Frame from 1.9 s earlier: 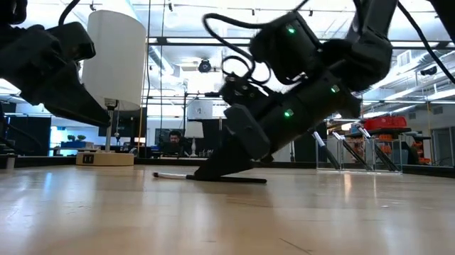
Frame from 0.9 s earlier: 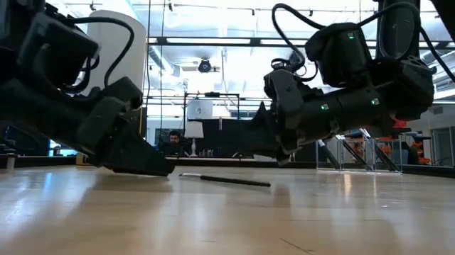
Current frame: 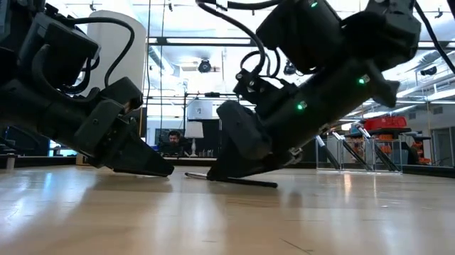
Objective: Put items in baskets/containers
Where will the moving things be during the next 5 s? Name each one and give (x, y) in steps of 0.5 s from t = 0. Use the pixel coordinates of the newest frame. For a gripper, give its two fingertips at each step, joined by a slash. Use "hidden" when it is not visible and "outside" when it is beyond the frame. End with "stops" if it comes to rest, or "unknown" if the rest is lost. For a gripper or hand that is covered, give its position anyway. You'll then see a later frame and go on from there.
thin black makeup brush: (232, 180) (239, 178) (252, 179) (272, 167) (243, 99) (232, 65) (232, 57) (239, 84) (255, 127) (271, 136) (276, 135)
robot's left gripper: (168, 175)/(172, 172) (169, 174)/(173, 172) (169, 176)/(171, 174) (169, 176)/(171, 173) (183, 154)/(185, 145) (221, 68)/(218, 47) (218, 40)/(214, 24) (216, 56)/(216, 54) (244, 93)/(244, 92) (266, 105)/(267, 103) (265, 99)/(266, 95)
robot's right gripper: (212, 180)/(228, 180) (240, 207)/(243, 207) (253, 203)/(253, 203) (259, 165)/(259, 165) (238, 110)/(238, 110) (223, 54)/(223, 54) (224, 51)/(224, 51) (232, 85)/(233, 90) (308, 109)/(307, 122) (265, 126)/(265, 137) (253, 120)/(253, 121)

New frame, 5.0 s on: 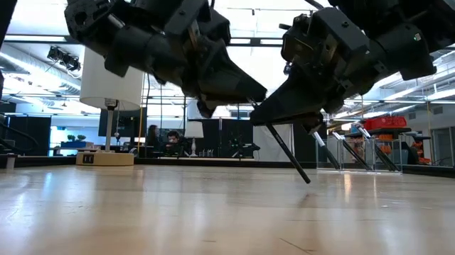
thin black makeup brush: (276, 135) (309, 110) (338, 108) (346, 140) (350, 148) stops
robot's left gripper: (265, 99)/(266, 95) (209, 101)/(211, 96) (218, 117)/(222, 114) (213, 113)/(220, 114) (201, 103)/(205, 104) (166, 109)/(169, 112) (94, 116)/(93, 116) outside outside (41, 167)/(43, 167) (56, 132)/(58, 129)
robot's right gripper: (253, 120)/(253, 121) (283, 90)/(283, 91) (333, 98)/(334, 99) (338, 131)/(338, 131) (340, 141)/(344, 141) (315, 105)/(324, 107) (280, 74)/(284, 81) (256, 106)/(260, 110) (255, 113)/(259, 116) stops

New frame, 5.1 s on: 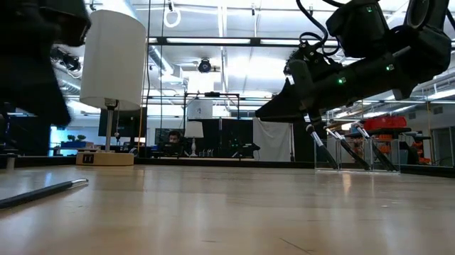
flat-tipped black makeup brush: (34, 195) (38, 198) (38, 195) (36, 190) (32, 186) (50, 176) (68, 175) stops
robot's left gripper: (64, 125)/(66, 122) (73, 141)/(86, 118) (61, 172)/(74, 183) (32, 211)/(34, 216) (49, 208)/(49, 209) (73, 179)/(73, 179) (105, 175)/(106, 175) (107, 175)/(110, 177) (109, 185)/(110, 186) (111, 193)/(111, 194) (105, 187)/(105, 187)
robot's right gripper: (256, 115)/(260, 118) (257, 117)/(261, 120) (257, 119)/(262, 122) (257, 119)/(262, 122) (257, 119)/(262, 122) (257, 117)/(262, 121) (257, 115)/(261, 120) (257, 115)/(261, 120) (257, 115)/(261, 119) (256, 110)/(260, 115) (257, 105)/(260, 111)

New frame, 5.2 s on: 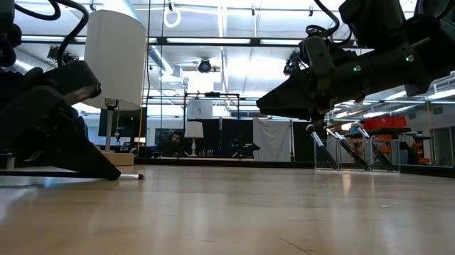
flat-tipped black makeup brush: (69, 175) (103, 145) (148, 91) (193, 37) (193, 32) (193, 31) (224, 49) (275, 73) (317, 98) (322, 131) (322, 144)
robot's left gripper: (113, 179)/(113, 180) (143, 143)/(143, 143) (204, 78)/(204, 77) (218, 20)/(218, 18) (218, 13)/(217, 12) (217, 12)/(217, 11) (219, 29)/(219, 23) (216, 83)/(219, 74) (216, 92)/(220, 84) stops
robot's right gripper: (257, 104)/(260, 110) (257, 103)/(259, 110) (253, 107)/(256, 116) (224, 35)/(230, 53) (224, 5)/(227, 23) outside (222, 21)/(222, 22) (291, 51)/(291, 51) (313, 88)/(313, 88) (313, 118)/(313, 118) (314, 127)/(318, 127)

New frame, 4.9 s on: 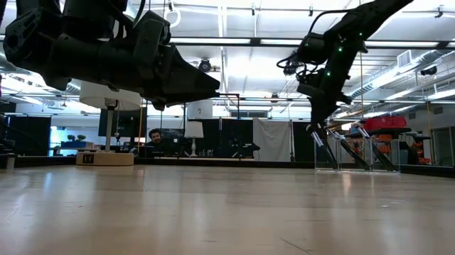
robot's left gripper: (216, 94)/(219, 86) (216, 94)/(220, 86) (215, 94)/(219, 86) (209, 76)/(212, 65) (160, 65)/(158, 50) (149, 71)/(146, 58) (131, 67)/(131, 65) (123, 71)/(123, 71) (122, 74)/(122, 74) stops
robot's right gripper: (313, 126)/(315, 126) (315, 107)/(323, 108) (296, 66)/(297, 73) (353, 32)/(343, 43) (365, 60)/(361, 64) (367, 65)/(363, 68) (369, 73)/(365, 76) (374, 69)/(373, 69) (359, 66)/(359, 66) (356, 77)/(356, 78) (356, 77)/(356, 78)

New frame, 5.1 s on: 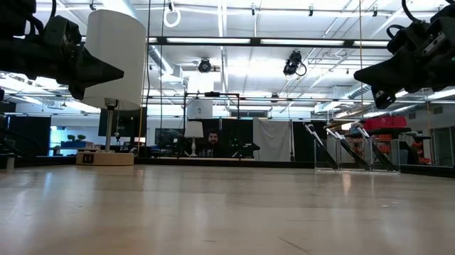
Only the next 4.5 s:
robot's left gripper: (122, 75)/(122, 74) (122, 68)/(122, 67) (124, 73)/(124, 73) (121, 70)/(121, 70) (120, 69)/(119, 68) (111, 62)/(110, 62) (113, 57)/(112, 56) stops
robot's right gripper: (356, 77)/(356, 78) (356, 76)/(356, 77) (356, 76)/(356, 77) (356, 76)/(356, 77) (356, 76)/(356, 77) (356, 76)/(356, 77) (356, 76)/(356, 77) (356, 76)/(356, 77) (369, 59)/(368, 60) (369, 59)/(368, 59)

